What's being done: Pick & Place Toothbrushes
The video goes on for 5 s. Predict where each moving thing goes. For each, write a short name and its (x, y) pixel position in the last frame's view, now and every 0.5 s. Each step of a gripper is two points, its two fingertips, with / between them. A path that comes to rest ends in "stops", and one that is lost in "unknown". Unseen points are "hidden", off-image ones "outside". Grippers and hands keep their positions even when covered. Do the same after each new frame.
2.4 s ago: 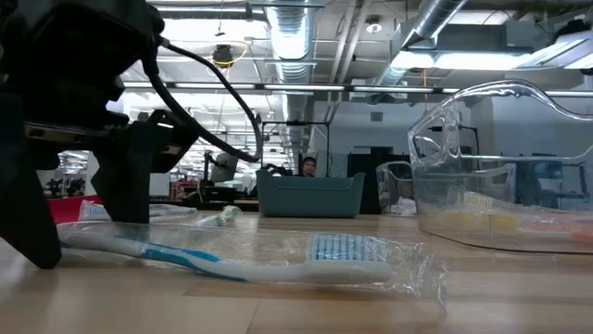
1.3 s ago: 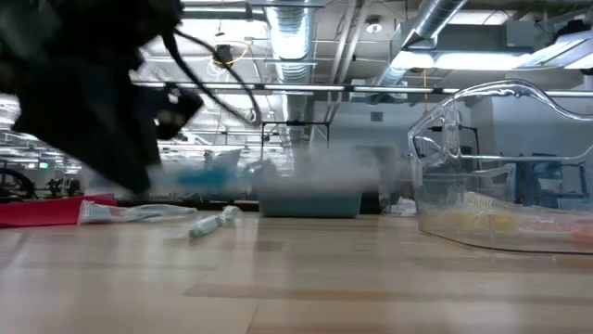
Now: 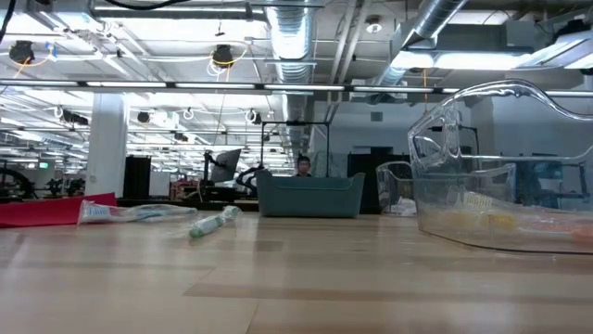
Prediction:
wrapped blue and white toothbrush: hidden hidden hidden hidden hidden hidden (265, 11) (277, 46) (297, 103) (317, 161) (318, 173)
robot's left gripper: outside outside outside outside outside outside outside (221, 34)/(222, 33) (197, 57)/(189, 56) (189, 51)/(178, 49) (189, 51)/(178, 49)
robot's right gripper: outside outside outside outside outside outside outside (280, 36)/(281, 36) (297, 134)/(297, 134) (315, 174)/(315, 174) (322, 178)/(322, 178)

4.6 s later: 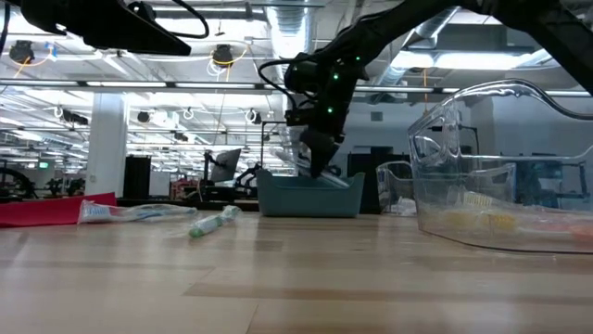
robot's left gripper: (189, 51)/(178, 49) (189, 51)/(178, 49) (189, 51)/(178, 49) (188, 51)/(177, 48) (184, 52)/(171, 46) (179, 59)/(164, 51) (178, 59)/(164, 51) (185, 60)/(173, 53) (188, 107)/(186, 105) (164, 189)/(168, 192) (165, 216)/(169, 220)
robot's right gripper: (316, 174)/(316, 174) (321, 178)/(322, 178) (308, 171)/(313, 168) (290, 124)/(298, 123) (281, 95)/(286, 101) (225, 37)/(234, 48) (221, 52)/(232, 66) outside outside outside outside/(291, 13)

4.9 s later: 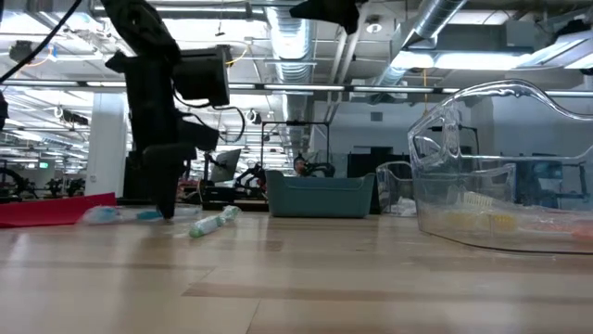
wrapped blue and white toothbrush: (141, 214) (142, 213) (156, 172) (182, 118) (242, 92) (288, 134) (307, 161) (305, 169) hidden hidden hidden
teal plastic basket: (320, 196) (320, 196) (320, 196) (320, 196) (320, 196) (320, 196) (314, 196) (306, 196) stops
robot's left gripper: (165, 211)/(169, 216) (165, 222)/(167, 224) (183, 176)/(183, 175) (200, 115)/(200, 115) (255, 82)/(256, 82) (321, 107)/(321, 107) (317, 157)/(317, 157) (308, 168)/(308, 168) (304, 172)/(305, 172) (310, 125)/(312, 121) (279, 86)/(277, 76)
robot's right gripper: outside/(291, 13) outside/(293, 17) outside/(294, 22) outside/(289, 16) outside/(313, 4) outside outside/(325, 12) outside/(324, 17) outside/(324, 17) outside/(326, 20) outside/(325, 14)

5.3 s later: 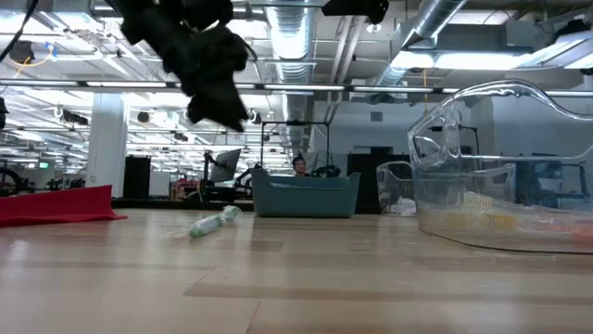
wrapped green and white toothbrush: (214, 222) (214, 222) (220, 222) (222, 222) (219, 221) (219, 221) (219, 221) (219, 222) (214, 218) (187, 138) (110, 73)
robot's left gripper: (244, 126)/(247, 115) (222, 190)/(228, 185) (225, 213)/(232, 209) (211, 216)/(217, 212) (210, 179)/(214, 171) (235, 167)/(209, 178) (239, 182)/(214, 194) (226, 226)/(200, 237) (205, 236)/(203, 236) (231, 124)/(231, 124) (134, 79)/(135, 79)
robot's right gripper: outside/(324, 12) outside/(321, 7) outside/(320, 4) outside/(320, 5) outside/(319, 3) outside/(319, 3) outside/(319, 2) outside/(319, 2) outside/(319, 2) outside/(317, 9) (307, 11)/(313, 26)

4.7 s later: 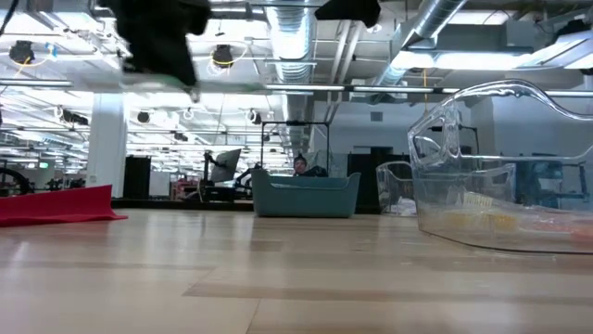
wrapped green and white toothbrush: (171, 87) (69, 63) hidden hidden hidden hidden hidden hidden hidden hidden hidden
robot's left gripper: (195, 93)/(195, 92) (86, 74)/(86, 74) outside outside outside outside outside outside outside outside outside
robot's right gripper: outside/(316, 17) (308, 18)/(315, 31) (287, 3)/(298, 16) (282, 2)/(293, 16) (281, 1)/(292, 15) outside/(289, 11) outside/(288, 13) outside/(288, 14) outside/(288, 14) outside/(288, 14) (276, 15)/(287, 28)

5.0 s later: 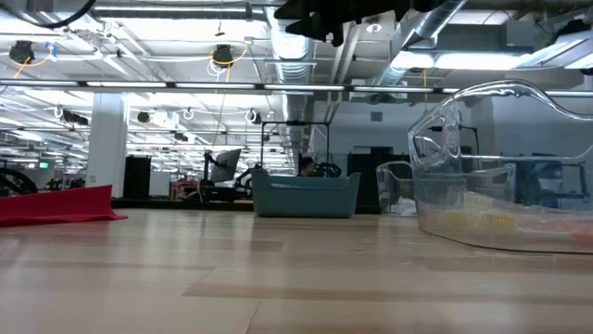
clear plastic bin with yellow and orange toothbrushes: (508, 173) (508, 173) (508, 173) (508, 173) (508, 173) (508, 173) (508, 173) (510, 173) (530, 172) (542, 171) (545, 171)
robot's left gripper: outside (64, 1)/outside (116, 57)/(119, 54) (123, 109)/(123, 109) (124, 108)/(124, 108) (134, 98)/(134, 98) (135, 95)/(135, 95) (126, 88)/(126, 88) (123, 91)/(123, 91) (121, 100)/(121, 100) (124, 94)/(124, 94)
robot's right gripper: (276, 13)/(287, 26) (288, 32)/(297, 44) (361, 44)/(367, 58) (403, 42)/(403, 61) (439, 150)/(439, 151) (470, 174)/(470, 174) (393, 121)/(393, 121) (370, 157)/(370, 157) (414, 164)/(414, 164) (458, 170)/(458, 170) (344, 61)/(344, 61)

